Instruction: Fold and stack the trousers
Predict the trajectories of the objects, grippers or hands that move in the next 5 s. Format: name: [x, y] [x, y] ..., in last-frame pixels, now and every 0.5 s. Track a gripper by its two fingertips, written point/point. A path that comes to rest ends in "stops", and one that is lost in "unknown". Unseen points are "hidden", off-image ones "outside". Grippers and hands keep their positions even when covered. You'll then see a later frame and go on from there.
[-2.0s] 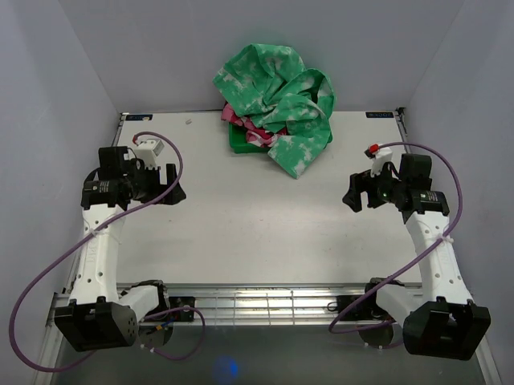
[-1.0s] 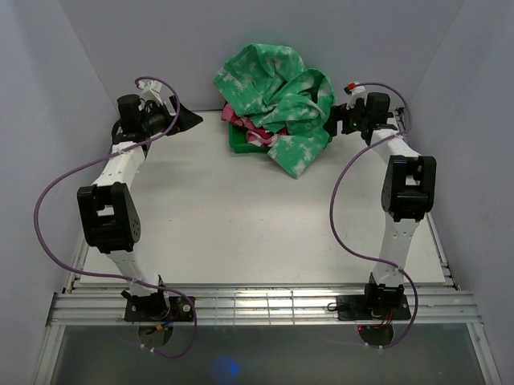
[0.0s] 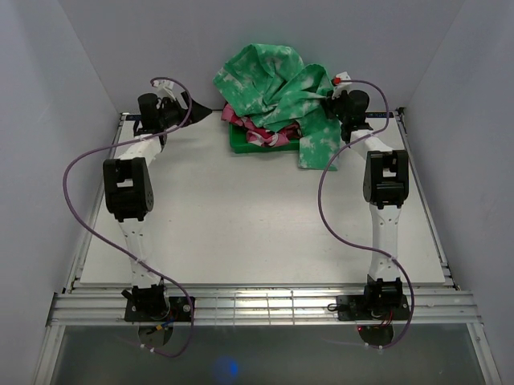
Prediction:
green tie-dye trousers: [284, 99] [284, 99] [285, 99] [285, 97] [283, 93] [273, 129] [261, 200] [258, 227] stops
robot's left gripper: [199, 115]/[212, 111] [210, 100]/[222, 98] [220, 94]/[231, 92] [240, 101]/[240, 101] [227, 69]/[227, 69] [149, 40]/[149, 40] [155, 152]/[155, 152] [152, 182]/[152, 182] [142, 151]/[160, 167] [233, 209]/[240, 233] [222, 228]/[226, 239]
robot's right gripper: [324, 102]/[324, 101] [324, 99]/[325, 99] [320, 101]/[321, 100] [316, 99]/[317, 99] [327, 74]/[327, 74] [369, 41]/[370, 40] [359, 176]/[359, 176] [354, 217]/[354, 217] [354, 236]/[363, 210] [351, 236]/[361, 209] [354, 241]/[364, 219]

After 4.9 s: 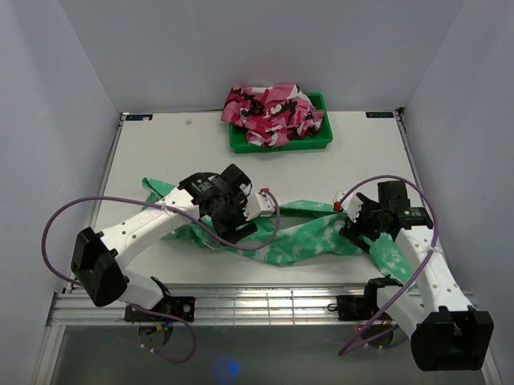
green tie-dye trousers: [259, 228] [261, 227] [259, 223] [230, 197] [227, 179] [256, 210] [265, 219] [265, 219] [259, 188] [268, 203] [263, 210]
robot's left gripper: [228, 224]/[234, 244] [214, 212]/[214, 212] [190, 183]/[190, 183] [148, 161]/[148, 161] [121, 138]/[121, 138] [134, 196]/[134, 196] [134, 204]/[134, 204] [145, 200]/[145, 200] [140, 159]/[140, 159] [135, 201]/[135, 201] [136, 209]/[152, 226]
robot's right gripper: [351, 241]/[362, 218] [365, 241]/[376, 225] [379, 250]/[380, 250] [395, 218]/[396, 218] [418, 197]/[418, 196] [385, 270]/[392, 244] [389, 237]/[397, 215] [387, 241]/[393, 225] [390, 196]/[390, 196] [400, 214]/[400, 214] [410, 211]/[420, 185]

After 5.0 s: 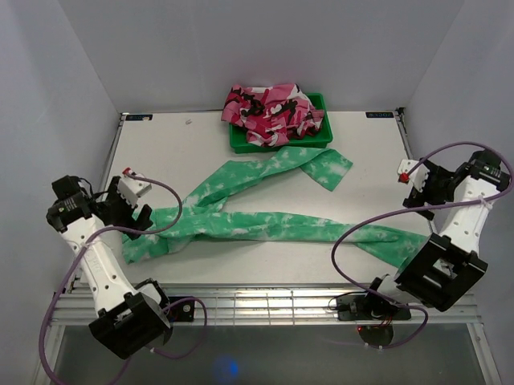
green tie-dye trousers: [263, 210] [246, 224] [251, 224] [252, 225] [250, 220] [250, 220] [251, 228] [251, 222] [251, 211] stops
robot's left gripper: [134, 203]/[152, 222] [129, 193]/[147, 195] [122, 212]/[138, 205] [129, 223]/[139, 215] [131, 209]/[131, 209] [127, 184]/[127, 184] [125, 210]/[125, 210] [121, 198]/[121, 198] [118, 181]/[120, 181] [124, 151]/[144, 164] [212, 193]/[218, 208]
robot's right gripper: [409, 208]/[419, 182] [341, 178]/[353, 158] [334, 159]/[348, 145] [335, 160]/[335, 160] [357, 144]/[357, 144] [389, 166]/[389, 166] [404, 197]/[404, 197] [411, 181]/[411, 181] [392, 154]/[392, 153] [407, 165]/[424, 151] [374, 192]/[386, 178]

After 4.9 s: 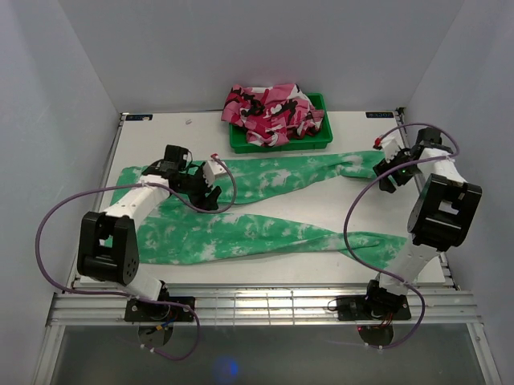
green tie-dye trousers: [251, 211] [251, 211] [252, 211] [257, 212] [257, 212] [257, 212] [257, 212] [257, 212] [257, 211] [260, 207] [261, 216]
robot's left gripper: [210, 191]/[218, 207] [211, 199]/[213, 205] [208, 206]/[208, 206] [201, 199]/[209, 221] [240, 212]/[244, 232] [255, 231]/[257, 250] [257, 243]/[260, 258] [258, 251]/[258, 251] [257, 250]/[257, 250] [259, 229]/[259, 229] [249, 271]/[249, 273]
robot's right gripper: [380, 188]/[393, 176] [370, 185]/[378, 170] [379, 175]/[380, 174] [390, 197]/[400, 179] [411, 225]/[420, 213] [408, 242]/[413, 234] [406, 249]/[410, 242] [409, 241]/[416, 230] [406, 257]/[409, 250] [414, 203]/[414, 203] [417, 270]/[434, 256]

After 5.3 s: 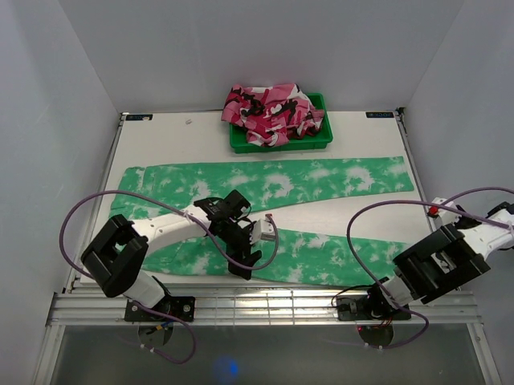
green tie-dye trousers: [261, 221] [261, 220] [262, 216] [263, 211] [262, 210] [262, 211] [262, 214] stops
robot's left gripper: [250, 258]/[250, 278] [231, 207]/[242, 220] [164, 209]/[183, 213] [151, 234]/[169, 239] [135, 220]/[152, 228] [174, 185]/[189, 196] [185, 203]/[199, 212] [180, 198]/[195, 209] [123, 137]/[140, 143] [132, 166]/[142, 169] [137, 171]/[140, 172]
robot's right gripper: [436, 255]/[453, 235] [397, 251]/[402, 229] [409, 216]/[411, 212] [400, 237]/[406, 222] [391, 241]/[396, 227] [357, 180]/[365, 171] [358, 192]/[362, 187] [366, 192]/[375, 181] [384, 167]/[397, 151] [389, 168]/[400, 152] [381, 169]/[391, 153]

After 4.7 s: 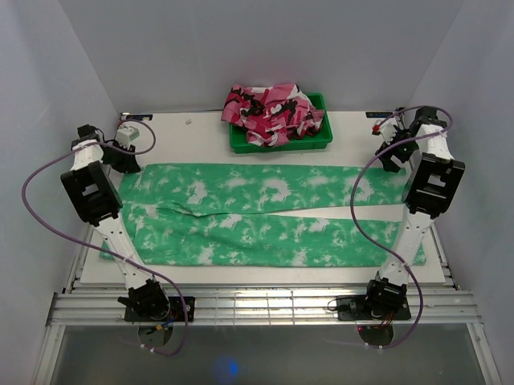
green tie-dye trousers: [263, 216] [263, 216] [263, 219] [263, 214] [263, 216] [263, 235] [263, 233] [263, 221] stops
robot's left gripper: [137, 170]/[140, 171] [138, 171]/[140, 172] [139, 174]/[141, 176] [127, 165]/[129, 166] [119, 172]/[122, 174] [109, 234]/[111, 236] [130, 227]/[132, 229] [109, 201]/[124, 218] [124, 204]/[135, 226] [129, 204]/[137, 224] [135, 216]/[136, 218]
robot's right gripper: [385, 170]/[396, 153] [381, 171]/[387, 158] [382, 174]/[382, 174] [393, 156]/[393, 156] [403, 177]/[403, 177] [406, 246]/[406, 246] [403, 240]/[403, 240] [409, 233]/[409, 233] stops

